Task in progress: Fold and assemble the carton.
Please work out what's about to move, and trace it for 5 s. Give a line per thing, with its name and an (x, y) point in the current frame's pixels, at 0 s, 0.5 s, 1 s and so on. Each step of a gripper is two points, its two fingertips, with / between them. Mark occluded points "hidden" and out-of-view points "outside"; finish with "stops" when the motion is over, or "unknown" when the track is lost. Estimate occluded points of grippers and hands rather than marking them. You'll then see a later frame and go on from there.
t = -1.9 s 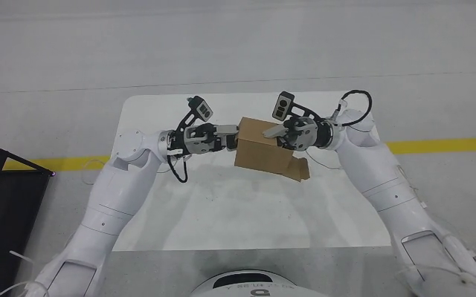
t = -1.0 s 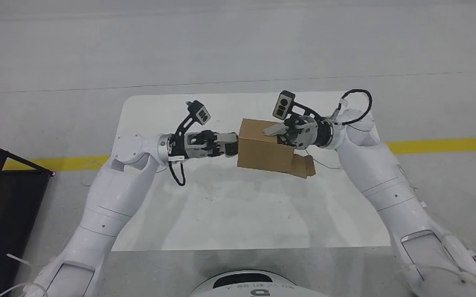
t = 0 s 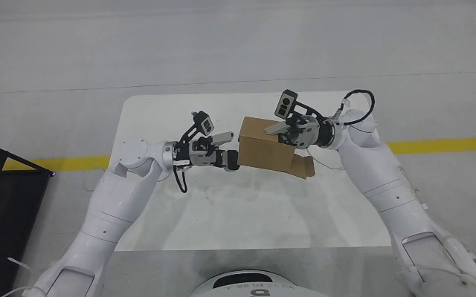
brown cardboard carton: (271, 146) (272, 146) (275, 146) (269, 140) (265, 141) (270, 150) (265, 148) (251, 148) (248, 146) (252, 145) (253, 146)
robot's left gripper: (240, 161)/(232, 135) (245, 164)/(240, 137) (248, 166)/(246, 140) (221, 148)/(207, 119) (160, 122)/(128, 94) stops
robot's right gripper: (263, 132)/(263, 132) (263, 132)/(263, 132) (262, 133)/(262, 134) (263, 131)/(263, 132) (244, 137)/(244, 138) (250, 153)/(251, 153) (241, 148)/(248, 150) (217, 133)/(254, 142) (237, 153)/(270, 152) (256, 146)/(277, 155) (265, 130)/(271, 134)

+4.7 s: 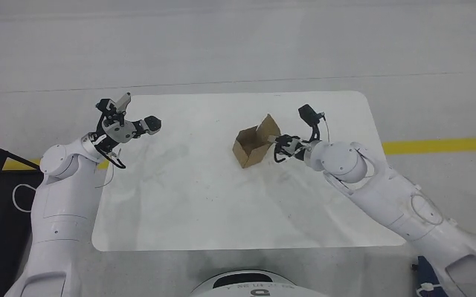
brown cardboard carton: (254, 144) (252, 148) (252, 151) (257, 152) (258, 152) (258, 152) (259, 153) (264, 151) stops
robot's left gripper: (160, 122)/(128, 94) (160, 122)/(128, 94) (160, 122)/(128, 94) (182, 138)/(186, 130) (201, 158)/(215, 157) (217, 159)/(233, 161) (232, 155)/(245, 157) (242, 153)/(254, 157) (245, 149)/(257, 154) stops
robot's right gripper: (267, 136)/(278, 144) (261, 136)/(261, 136) (263, 138)/(268, 138) (261, 129)/(284, 135) (266, 151)/(291, 160) (268, 147)/(289, 159) (268, 148)/(284, 159) (263, 149)/(277, 158) (272, 145)/(284, 155) (279, 147)/(291, 158) (267, 150)/(278, 155)

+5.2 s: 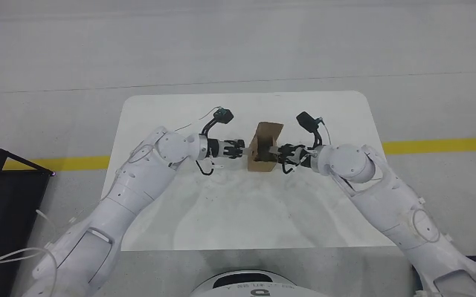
robot's left gripper: (243, 148)/(255, 153) (240, 147)/(252, 152) (237, 147)/(251, 153) (235, 145)/(248, 151) (217, 134)/(227, 137) (235, 149)/(244, 154) (241, 151)/(247, 155) (237, 141)/(249, 149) (234, 115)/(249, 121) (242, 106)/(257, 109) (246, 116)/(259, 120)
robot's right gripper: (268, 148)/(280, 154) (278, 143)/(295, 157) (264, 151)/(276, 156) (268, 154)/(268, 154) (256, 141)/(282, 151) (267, 140)/(285, 156) (270, 142)/(287, 159) (267, 145)/(285, 159) (263, 146)/(282, 159) (251, 162)/(275, 164) (242, 165)/(263, 166)

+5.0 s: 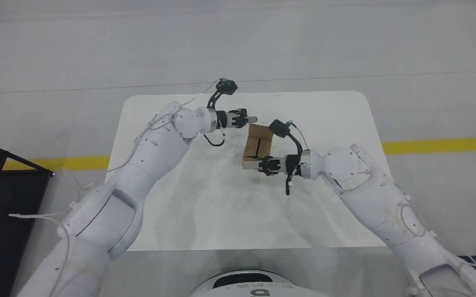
brown cardboard carton: (258, 147) (257, 146) (255, 152) (250, 156) (248, 158) (250, 159) (250, 160) (251, 161) (250, 161) (248, 161) (248, 158)
robot's left gripper: (246, 116)/(259, 120) (245, 123)/(256, 128) (243, 132)/(254, 138) (235, 129)/(245, 134) (234, 143)/(244, 150) (229, 148)/(243, 159) (228, 149)/(243, 162) (230, 146)/(247, 160) stops
robot's right gripper: (242, 165)/(263, 166) (249, 155)/(268, 162) (258, 155)/(274, 163) (252, 147)/(267, 163) (251, 136)/(259, 158) (277, 132)/(277, 155) (269, 135)/(273, 156) (263, 144)/(269, 153) (264, 157)/(265, 157) (259, 160)/(259, 160) (260, 157)/(260, 157)

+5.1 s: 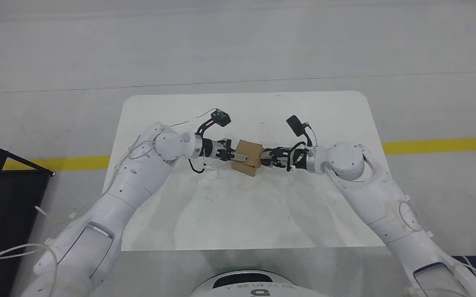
robot's left gripper: (229, 146)/(247, 160) (230, 145)/(247, 158) (232, 147)/(248, 158) (232, 147)/(248, 158) (222, 118)/(240, 128) (174, 104)/(174, 97) (173, 104)/(173, 97) (173, 104)/(173, 97) (174, 104)/(175, 98) (206, 136)/(223, 159) (218, 146)/(234, 163)
robot's right gripper: (260, 156)/(260, 156) (260, 158)/(260, 158) (255, 159)/(256, 159) (254, 160)/(255, 160) (266, 146)/(274, 154) (257, 145)/(278, 155) (245, 146)/(263, 153) (247, 149)/(248, 149) (237, 144)/(258, 153) (264, 156)/(274, 165) (263, 154)/(273, 163)

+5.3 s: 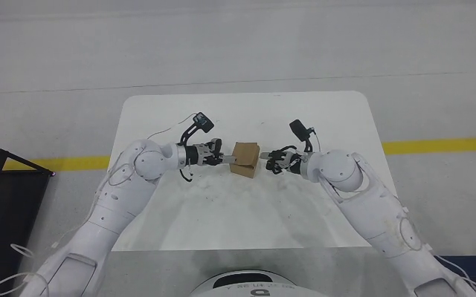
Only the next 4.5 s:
robot's left gripper: (220, 145)/(236, 161) (223, 144)/(238, 159) (227, 142)/(241, 154) stops

